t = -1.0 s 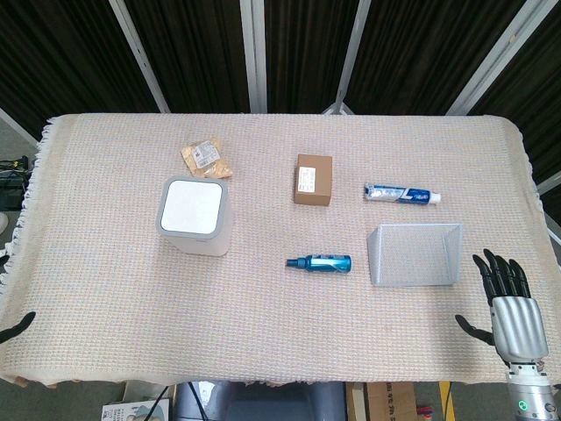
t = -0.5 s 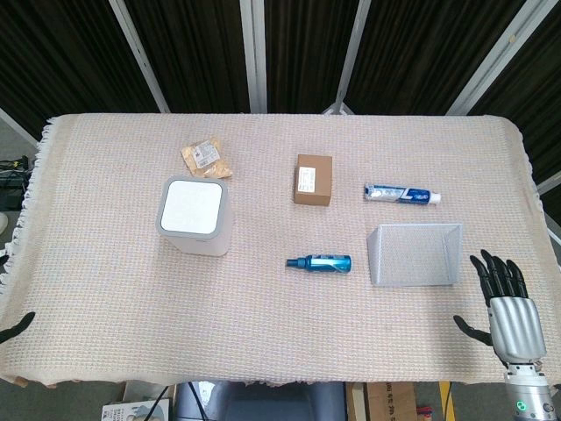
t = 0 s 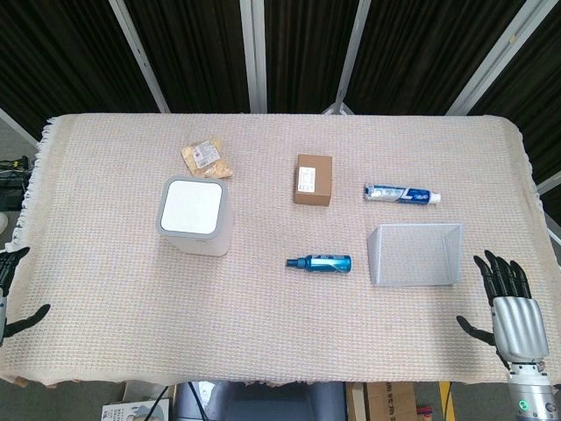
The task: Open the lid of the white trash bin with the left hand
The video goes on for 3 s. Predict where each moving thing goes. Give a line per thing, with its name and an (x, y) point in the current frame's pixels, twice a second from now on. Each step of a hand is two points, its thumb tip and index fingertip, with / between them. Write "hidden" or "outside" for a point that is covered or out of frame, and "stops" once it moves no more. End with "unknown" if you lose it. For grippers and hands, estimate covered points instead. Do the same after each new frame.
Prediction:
left robot hand: (48, 306)/(28, 249) (107, 256)/(119, 221) (157, 246)/(174, 218) (174, 246)/(190, 218) (174, 250)/(190, 225) (142, 273)/(153, 230) (95, 305)/(97, 253)

